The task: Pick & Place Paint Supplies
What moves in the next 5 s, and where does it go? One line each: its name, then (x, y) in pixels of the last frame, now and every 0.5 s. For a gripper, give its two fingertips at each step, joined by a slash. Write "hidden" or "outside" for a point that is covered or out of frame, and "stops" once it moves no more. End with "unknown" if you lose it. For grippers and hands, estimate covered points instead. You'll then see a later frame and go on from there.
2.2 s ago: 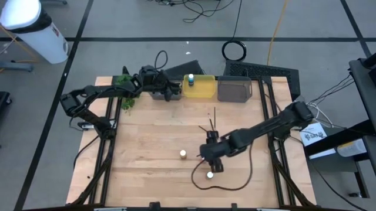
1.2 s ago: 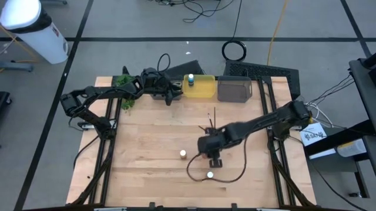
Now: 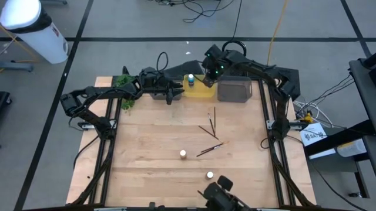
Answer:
brown paint bottle: (210, 175) (210, 175) (210, 175) (210, 175) (210, 175) (210, 175) hidden hidden hidden (210, 86) (209, 86)
robot's right gripper: (207, 77)/(209, 75) (209, 76)/(211, 73) (207, 80)/(210, 77) (208, 78)/(211, 73) (206, 99)/(207, 92) (213, 168)/(208, 156) (213, 182)/(207, 171) (211, 180)/(207, 174) (211, 163)/(209, 159) (210, 96)/(211, 92) (207, 85)/(209, 81)

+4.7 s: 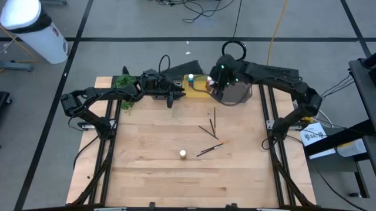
robot's left gripper: (185, 90)/(186, 94) (185, 90)/(186, 94) (185, 90)/(186, 94) (185, 90)/(186, 94) (185, 90)/(186, 94) (189, 105)/(188, 111) (184, 130)/(184, 142) (184, 143)/(182, 156) (183, 145)/(182, 157) (184, 149)/(183, 157) (185, 149)/(184, 157)
robot's right gripper: (210, 85)/(211, 81) (206, 86)/(207, 83) (205, 87)/(207, 84) (205, 88)/(207, 85) (205, 89)/(207, 83) (209, 95)/(211, 89) (217, 125)/(215, 117) (221, 127)/(218, 119) stops

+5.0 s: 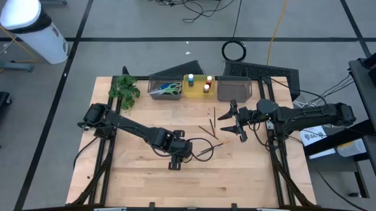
robot's left gripper: (185, 149)/(184, 157) (185, 150)/(184, 155) (189, 125)/(188, 130) (189, 80)/(190, 85) (187, 79)/(189, 83) (187, 82)/(189, 85) (188, 86)/(190, 89) (188, 85)/(192, 94) (200, 97)/(197, 109) (197, 109)/(194, 124) (192, 111)/(188, 126)
robot's right gripper: (220, 127)/(218, 119) (220, 128)/(218, 119) (220, 128)/(218, 119) (220, 128)/(218, 119) (220, 128)/(218, 119) (219, 125)/(218, 116) (219, 125)/(218, 116) (219, 124)/(218, 116) (217, 126)/(216, 118) (213, 118)/(216, 113) (205, 124)/(207, 119)

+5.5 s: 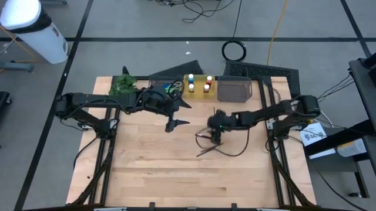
thin brown paintbrush: (215, 121) (215, 121) (206, 124) (201, 130) (197, 135) stops
white-tipped black paintbrush: (207, 137) (207, 139) (208, 138) (208, 138) (208, 138) (209, 141) (210, 142) (210, 142) stops
thin black paintbrush: (207, 138) (207, 141) (207, 141) (207, 141) (207, 141) (206, 143) (206, 145) (206, 145) stops
robot's left gripper: (191, 108)/(189, 123) (191, 108)/(189, 123) (191, 108)/(189, 123) (191, 109)/(189, 124) (191, 110)/(189, 124) (192, 110)/(190, 125) (191, 113)/(189, 127) (184, 124)/(184, 136) (186, 129)/(184, 140) (184, 133)/(184, 134) (183, 135)/(183, 135)
robot's right gripper: (207, 131)/(208, 126) (217, 115)/(219, 112) (207, 119)/(208, 117) (209, 127)/(209, 127) (210, 134)/(210, 134) (211, 137)/(211, 137) (211, 140)/(211, 140) (210, 140)/(210, 140) (210, 140)/(210, 140) (210, 140)/(210, 140) (215, 134)/(215, 134)

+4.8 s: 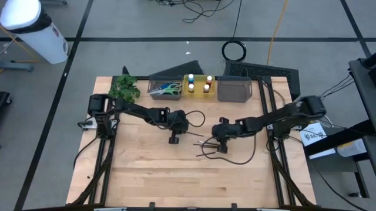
robot's left gripper: (182, 134)/(182, 134) (188, 131)/(188, 131) (188, 127)/(188, 128) (189, 122)/(189, 124) (188, 123)/(188, 124) (185, 128)/(185, 133) (184, 131)/(183, 134) (182, 134)/(182, 134) (186, 134)/(186, 134) (192, 132)/(192, 132) (193, 131)/(193, 131)
robot's right gripper: (212, 138)/(212, 138) (216, 130)/(216, 130) (211, 133)/(212, 127) (205, 139)/(205, 138) (207, 138)/(207, 138) (207, 139)/(207, 139) (207, 140)/(207, 140) (206, 139)/(206, 139) (212, 132)/(212, 132) (212, 134)/(213, 130) (208, 142)/(208, 134)

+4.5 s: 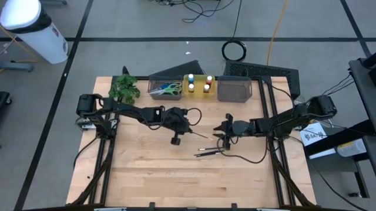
thin brown paintbrush: (200, 135) (201, 135) (202, 134) (206, 129) (210, 124) (220, 112) (232, 99) (236, 93) stops
robot's left gripper: (192, 132)/(192, 132) (193, 131)/(193, 131) (193, 131)/(193, 131) (193, 131)/(193, 131) (195, 125)/(195, 127) (192, 125)/(192, 127) (193, 125)/(192, 127) (193, 124)/(193, 126) (193, 124)/(193, 126) (198, 140)/(198, 143) (200, 147)/(200, 151)
robot's right gripper: (212, 134)/(213, 130) (208, 142)/(208, 134) (204, 141)/(204, 135) (204, 138)/(204, 136) (206, 130)/(206, 130) (232, 92)/(232, 92) (238, 89)/(239, 88) (234, 91)/(240, 86) (234, 96)/(239, 92) (219, 117)/(220, 112) (219, 127)/(220, 122)

